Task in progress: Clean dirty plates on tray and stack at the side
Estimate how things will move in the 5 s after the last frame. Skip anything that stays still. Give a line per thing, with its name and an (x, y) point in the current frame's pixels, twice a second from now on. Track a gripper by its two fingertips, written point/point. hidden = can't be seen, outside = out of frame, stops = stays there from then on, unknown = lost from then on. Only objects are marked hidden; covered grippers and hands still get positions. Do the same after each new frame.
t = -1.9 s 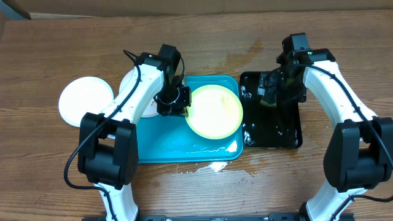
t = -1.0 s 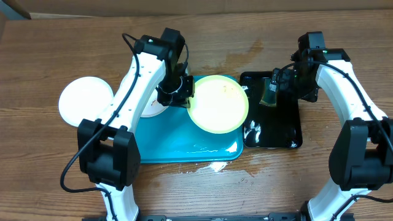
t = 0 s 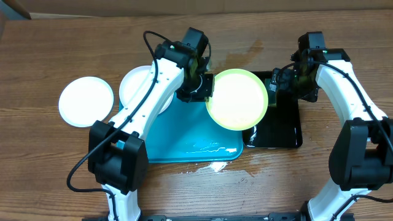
yellow plate: (237, 99) (240, 98) (243, 92) (252, 82) (271, 75) (282, 82) (287, 91) (283, 87) (283, 72) (283, 74) (275, 74)
robot's left gripper: (208, 100)/(208, 100) (211, 98)/(211, 98) (212, 94)/(213, 94) (220, 85)/(220, 85) (242, 76)/(242, 76) (249, 78)/(250, 78) (260, 81)/(260, 81) (258, 77)/(258, 77) (256, 68)/(256, 68) (264, 74)/(264, 74) (259, 74)/(259, 74)
robot's right gripper: (271, 89)/(298, 96) (271, 89)/(298, 96) (284, 77)/(310, 88) (323, 80)/(346, 98) stops

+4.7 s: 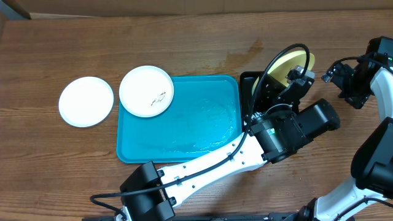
yellow plate: (283, 74) (271, 74) (249, 74) (186, 81) (124, 88) (75, 94) (79, 97) (83, 100) stops
white plate: (146, 91) (146, 91) (146, 91) (146, 91) (146, 91) (146, 91) (146, 91) (146, 91) (154, 93) (175, 96) (195, 99)
robot's left gripper: (261, 73)/(261, 73) (261, 74)/(261, 74) (207, 58)/(207, 58) (90, 78)/(90, 78) (43, 99)/(43, 99) (53, 117)/(58, 110) (59, 97)/(71, 82) (110, 72)/(127, 67) (119, 88)/(132, 85) (134, 93)/(134, 93) (166, 100)/(167, 100)

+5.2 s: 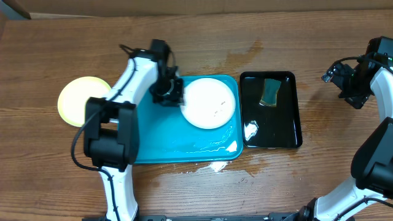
green and yellow sponge: (270, 92) (270, 92) (270, 92) (270, 92) (270, 92) (270, 92) (270, 93) (271, 96) (272, 98) stops
robot's left gripper: (179, 106)/(186, 104) (181, 98)/(197, 96) (186, 98)/(196, 99) (184, 102)/(193, 102) (183, 104)/(192, 104) stops
robot's right gripper: (323, 80)/(346, 99) (323, 79)/(346, 98) (304, 80)/(322, 97) (258, 93)/(282, 96) (259, 92)/(282, 94) (262, 94)/(282, 96) (266, 97)/(278, 98) (262, 90)/(278, 92) (264, 96)/(280, 98) (270, 104)/(271, 104) (259, 90)/(282, 93)

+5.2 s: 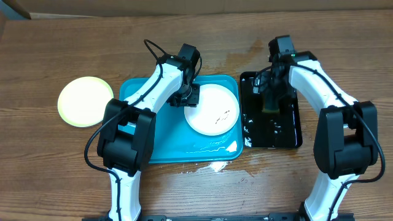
white plate: (212, 109) (212, 109) (211, 109) (210, 109) (211, 107) (211, 107) (211, 107) (212, 106) (212, 106) (210, 103) (206, 101)
green and yellow sponge: (271, 100) (271, 101) (271, 101) (271, 100) (277, 97) (277, 100) (277, 102) (276, 107) (275, 106) (271, 103) (266, 100)
robot's right gripper: (258, 90)/(282, 93) (259, 94)/(279, 97) (259, 96)/(279, 98) (270, 101)/(270, 101) (277, 91)/(278, 91) (278, 95)/(278, 95) (277, 95)/(277, 95) (276, 100)/(277, 100) (275, 103)/(276, 103) (270, 100)/(270, 100) (261, 95)/(264, 95)

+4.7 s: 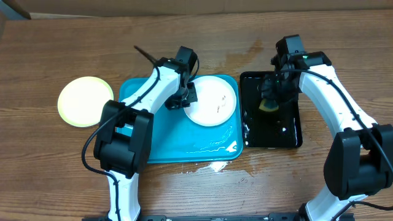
green and yellow sponge: (269, 102) (265, 99) (245, 102) (223, 103) (215, 103) (215, 105) (215, 107) (214, 109) (214, 110) (214, 109) (215, 106)
robot's left gripper: (182, 106)/(182, 106) (174, 105)/(182, 101) (182, 104)/(182, 104) (182, 107)/(182, 107) (181, 111)/(181, 111) stops
robot's right gripper: (267, 96)/(268, 96) (262, 95)/(262, 95) (244, 101)/(244, 101) (216, 106)/(216, 105) (213, 110)/(221, 105) (214, 115)/(228, 107) (217, 123)/(227, 116) (212, 125)/(224, 117) (220, 123)/(221, 122) (222, 119)/(223, 119) (223, 111)/(224, 110)

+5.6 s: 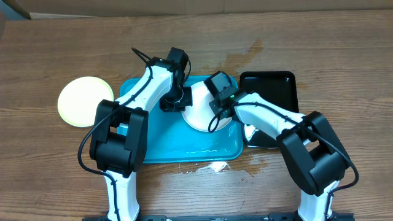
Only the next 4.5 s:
white plate: (209, 106) (208, 106) (208, 106) (208, 107) (207, 108) (205, 111) (205, 107) (205, 99) (220, 86) (239, 79)
green and yellow sponge: (217, 102) (213, 93) (208, 85) (234, 61) (266, 80) (274, 103) stops
robot's left gripper: (181, 111)/(182, 111) (181, 111)/(182, 111) (181, 110)/(181, 110) (181, 110)/(181, 110) (180, 110)/(181, 110) (178, 113)/(178, 113) (181, 106)/(181, 106) (176, 100)/(176, 100) (193, 85)/(193, 85) (211, 75)/(211, 75)
robot's right gripper: (227, 103)/(227, 103) (224, 96)/(225, 96) (215, 93)/(215, 93) (236, 66)/(237, 66) (272, 100)/(273, 100) (271, 110)/(279, 110) (262, 106)/(284, 107) (278, 94)/(307, 100) (288, 93)/(317, 101) (292, 95)/(322, 102)

